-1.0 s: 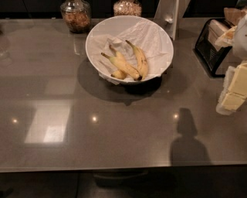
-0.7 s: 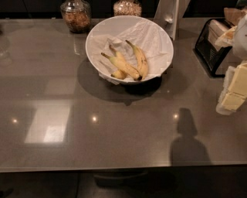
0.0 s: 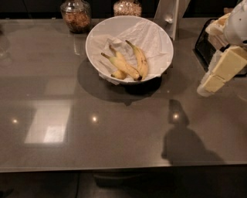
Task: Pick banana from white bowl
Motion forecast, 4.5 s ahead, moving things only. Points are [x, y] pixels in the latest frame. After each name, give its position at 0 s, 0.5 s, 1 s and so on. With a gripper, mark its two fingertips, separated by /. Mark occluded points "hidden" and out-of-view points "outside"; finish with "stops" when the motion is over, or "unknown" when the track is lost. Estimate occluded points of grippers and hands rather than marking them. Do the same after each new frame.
robot gripper with yellow fingers: [203, 92]/[207, 30] [178, 72]/[188, 23] [156, 57]/[169, 19] [141, 48]/[157, 16] [134, 52]/[151, 23] [123, 58]/[143, 32] [115, 67]/[135, 41] [114, 72]/[132, 47] [115, 74]/[130, 51] [120, 73]/[127, 61]

